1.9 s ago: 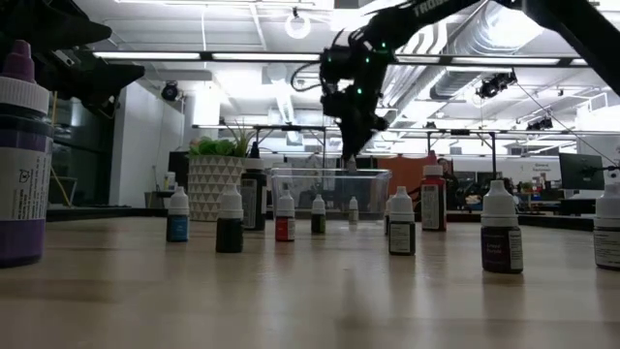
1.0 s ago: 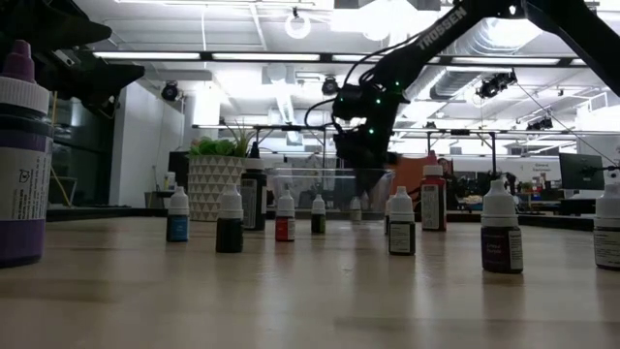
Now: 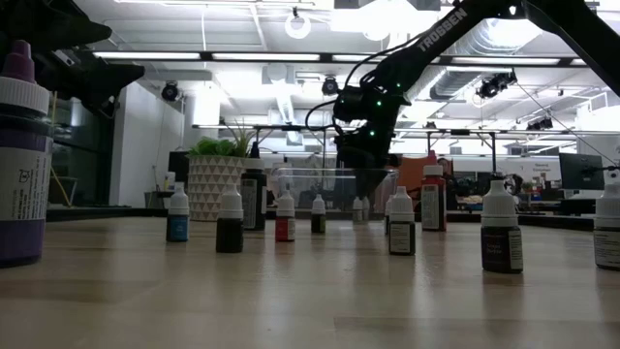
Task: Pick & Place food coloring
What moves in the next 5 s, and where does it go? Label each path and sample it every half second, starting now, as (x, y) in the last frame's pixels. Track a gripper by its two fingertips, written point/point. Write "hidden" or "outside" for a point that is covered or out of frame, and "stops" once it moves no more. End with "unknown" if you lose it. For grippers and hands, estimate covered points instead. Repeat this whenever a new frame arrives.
robot's right gripper: (360, 200)/(364, 199) (361, 196)/(366, 195) (355, 154)/(360, 155) (357, 94)/(356, 103) (414, 117)/(408, 124) (425, 184)/(418, 188) (416, 185)/(408, 187) (409, 184)/(397, 185) (392, 198)/(381, 199) (396, 212)/(387, 212) (391, 210)/(385, 211)

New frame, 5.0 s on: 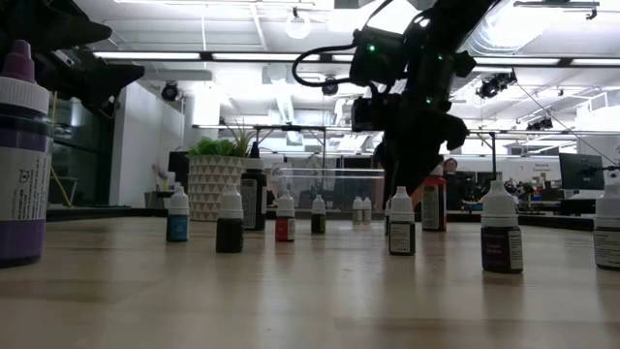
red food coloring bottle: (391, 216) (393, 216) (389, 210) (371, 167) (339, 107) (347, 107) (364, 140) (368, 147) (371, 178) (370, 194) (369, 202)
robot's right gripper: (391, 210)/(385, 211) (391, 211)/(387, 211) (391, 210)/(389, 210) (370, 166)/(369, 167) (335, 93)/(335, 96) (344, 104)/(347, 105) (362, 138)/(365, 139) (367, 149)/(371, 149) (369, 172)/(372, 172) (367, 185)/(371, 185) (365, 190)/(369, 191)

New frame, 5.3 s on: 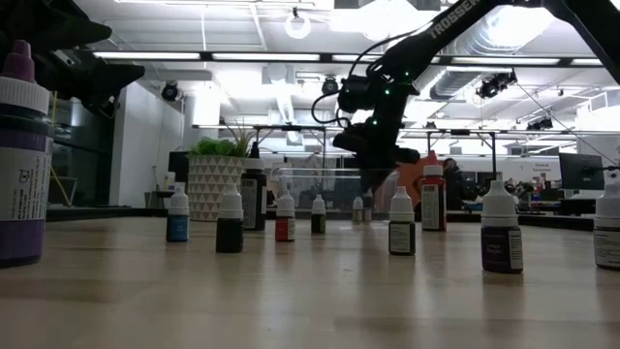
red food coloring bottle: (368, 203) (367, 205) (368, 205) (365, 208) (357, 217) stops
robot's right gripper: (364, 193)/(369, 194) (364, 194)/(369, 195) (364, 194)/(369, 195) (366, 195)/(371, 195) (364, 195)/(373, 195) (352, 172)/(361, 173) (340, 94)/(343, 98) (347, 52)/(343, 58) (363, 107)/(353, 117) (325, 175)/(321, 175) (318, 200)/(319, 200)

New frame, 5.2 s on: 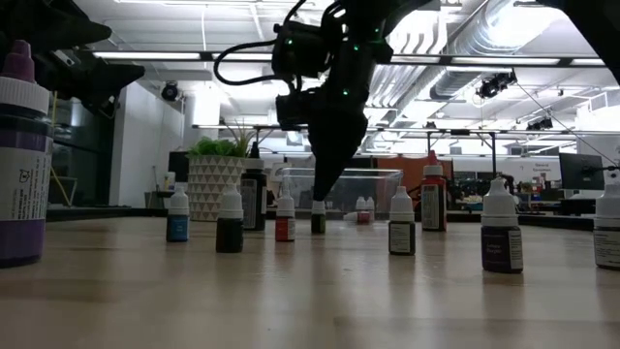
green food coloring bottle: (318, 215) (318, 215) (318, 215) (317, 215) (305, 187) (293, 110) (304, 65) (316, 55) (331, 87) (347, 134) (361, 171)
robot's right gripper: (318, 200)/(319, 200) (315, 210)/(316, 210) (319, 211)/(319, 210) (319, 211)/(319, 210) (306, 185)/(307, 186) (294, 101)/(295, 105) (299, 38)/(300, 43) (323, 49)/(322, 51) (330, 90)/(330, 90) (356, 138)/(359, 138) (359, 168)/(363, 169)

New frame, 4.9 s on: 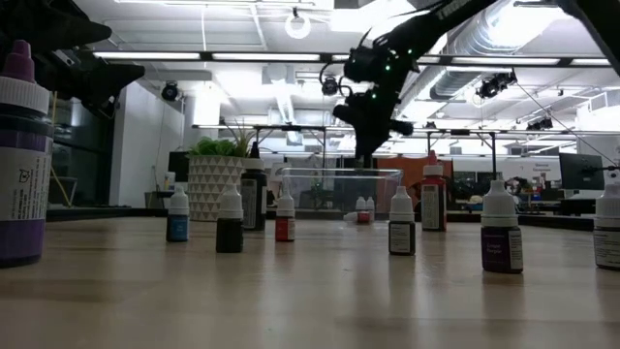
green food coloring bottle: (359, 168) (365, 182) (371, 195) (375, 204) stops
robot's right gripper: (358, 160)/(362, 160) (368, 181)/(372, 181) (372, 192)/(376, 192) (371, 194)/(376, 194) stops

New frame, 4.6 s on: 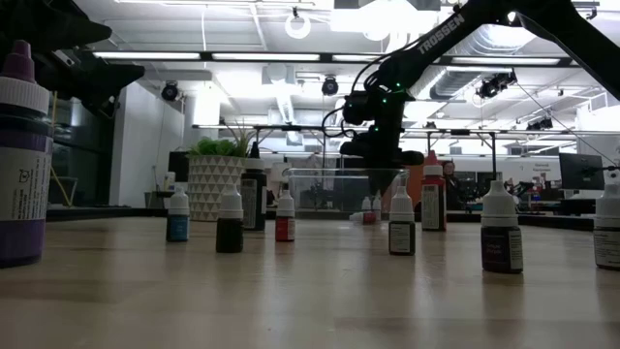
robot's right gripper: (375, 195)/(380, 195) (375, 195)/(380, 195) (373, 195)/(380, 196) (369, 194)/(384, 196) (357, 165)/(370, 167) (331, 94)/(337, 100) (339, 33)/(333, 47) (386, 50)/(367, 70) (358, 154)/(340, 157) (297, 172)/(295, 177) (292, 199)/(292, 199)

